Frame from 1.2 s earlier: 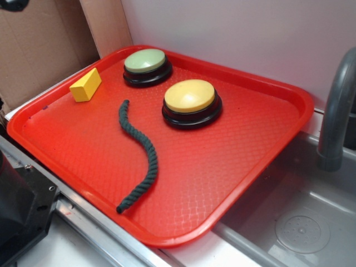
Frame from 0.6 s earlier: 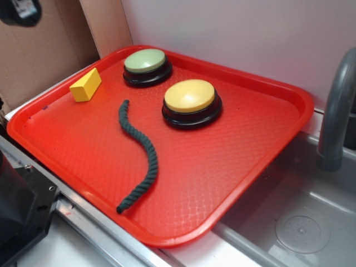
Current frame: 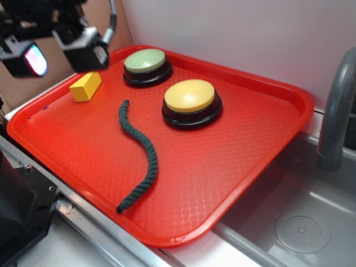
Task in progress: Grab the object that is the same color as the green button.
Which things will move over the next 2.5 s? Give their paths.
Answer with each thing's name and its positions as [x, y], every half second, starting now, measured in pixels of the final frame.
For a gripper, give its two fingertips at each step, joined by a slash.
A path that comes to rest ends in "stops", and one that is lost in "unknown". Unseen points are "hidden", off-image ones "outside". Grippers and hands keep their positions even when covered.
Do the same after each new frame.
dark green rope: [147, 152] [147, 152] [147, 152] [139, 153] [131, 154] [125, 154]
robot's right gripper: [46, 78]/[95, 71] [91, 125]/[139, 116] [128, 158]/[173, 149] [142, 163]/[176, 155] [144, 162]/[163, 158] [125, 121]/[137, 122]

